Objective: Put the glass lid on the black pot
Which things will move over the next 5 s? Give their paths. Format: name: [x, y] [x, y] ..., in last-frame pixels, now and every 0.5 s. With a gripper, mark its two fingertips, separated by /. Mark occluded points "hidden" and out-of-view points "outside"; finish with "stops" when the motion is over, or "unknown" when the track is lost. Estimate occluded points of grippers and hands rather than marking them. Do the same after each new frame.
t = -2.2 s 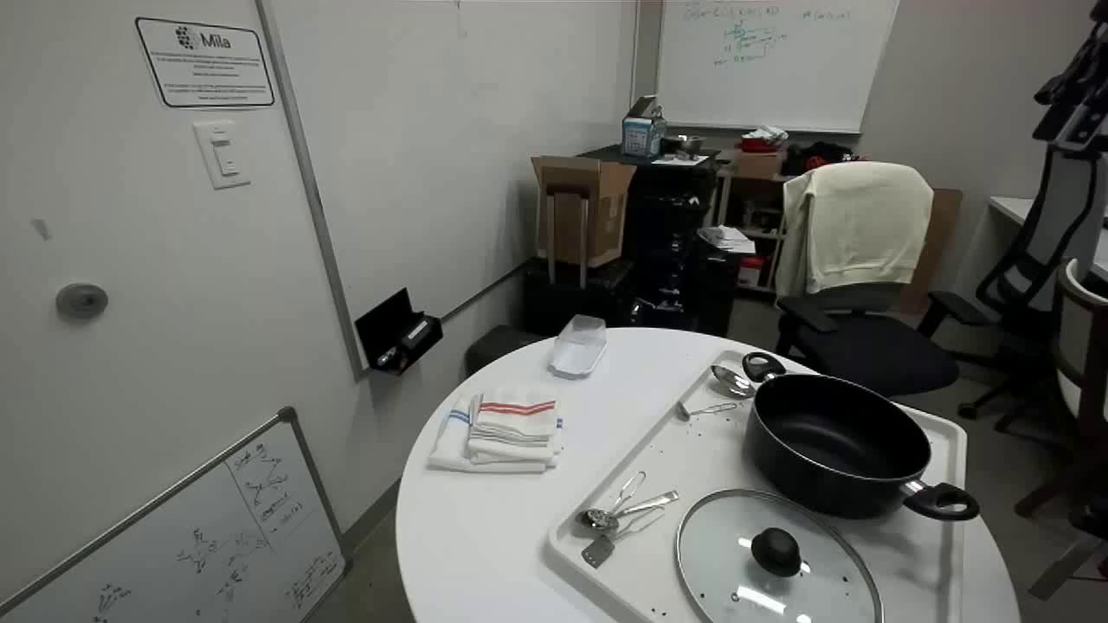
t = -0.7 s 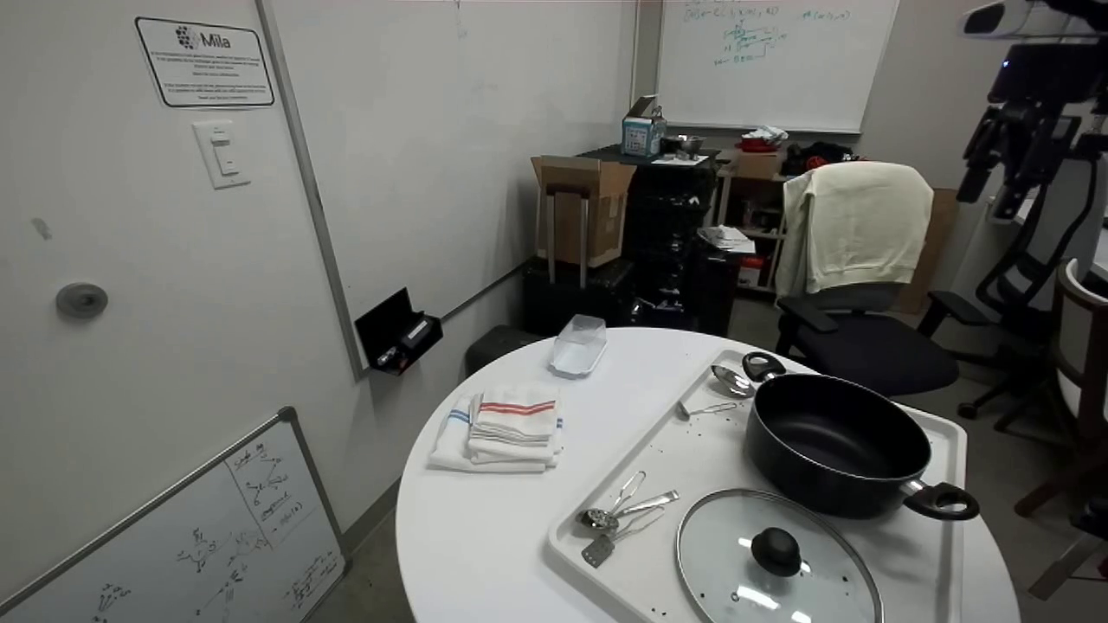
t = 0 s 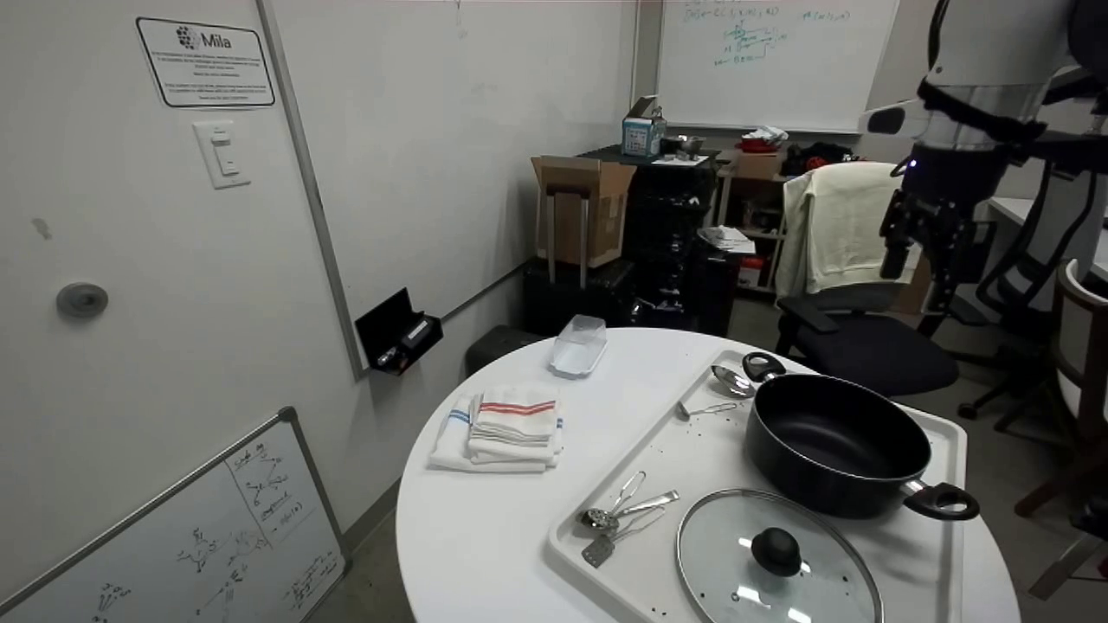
glass lid with black knob: [777, 564] [777, 564] [777, 564] [777, 564] [777, 564] [777, 564] [777, 564] [772, 562] [769, 559] [772, 532] [776, 505]
gripper: [890, 276]/[927, 309] [842, 333]/[886, 374] [812, 394]/[865, 441] [791, 448]/[845, 501] [773, 480]/[825, 536] [766, 512]/[819, 569] [757, 522]/[799, 568] [758, 530]/[785, 560] [756, 525]/[782, 555] [755, 502]/[783, 532] [762, 465]/[792, 493]

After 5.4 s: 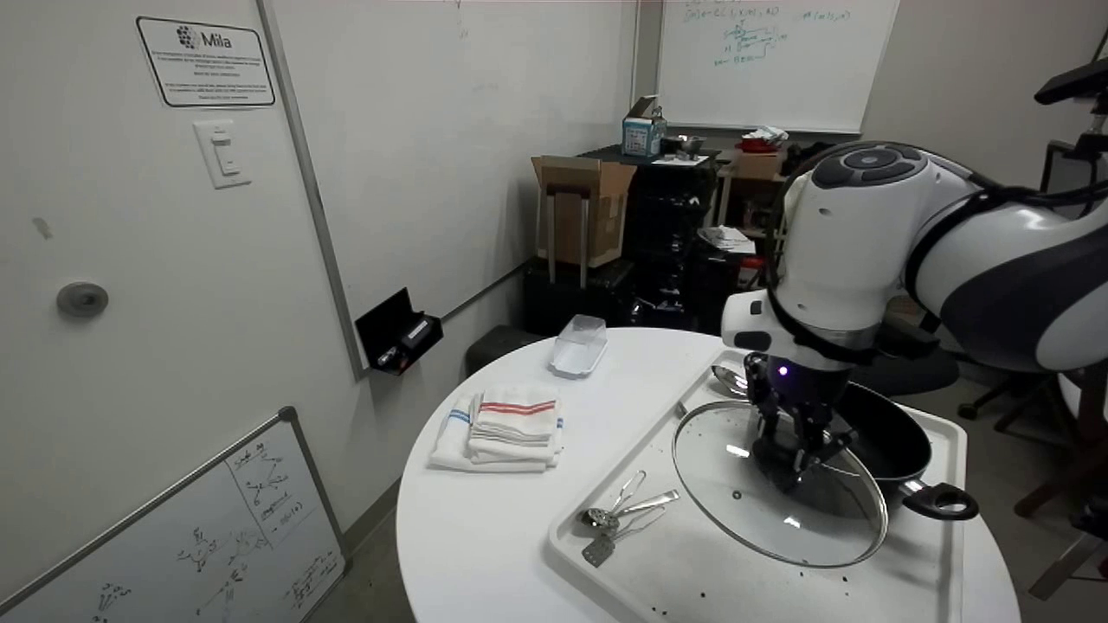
glass lid with black knob: [779, 483] [794, 444] [815, 416] [845, 404] [856, 402] [856, 405] [854, 410] [850, 415] [847, 418] stops
gripper: [765, 436]/[795, 463] [779, 402]/[805, 427] [806, 374]/[826, 396] [835, 368]/[852, 389] [851, 367]/[865, 387] [851, 370]/[863, 390] [851, 377]/[861, 396] [852, 384]/[860, 403] [847, 385]/[855, 404] stops

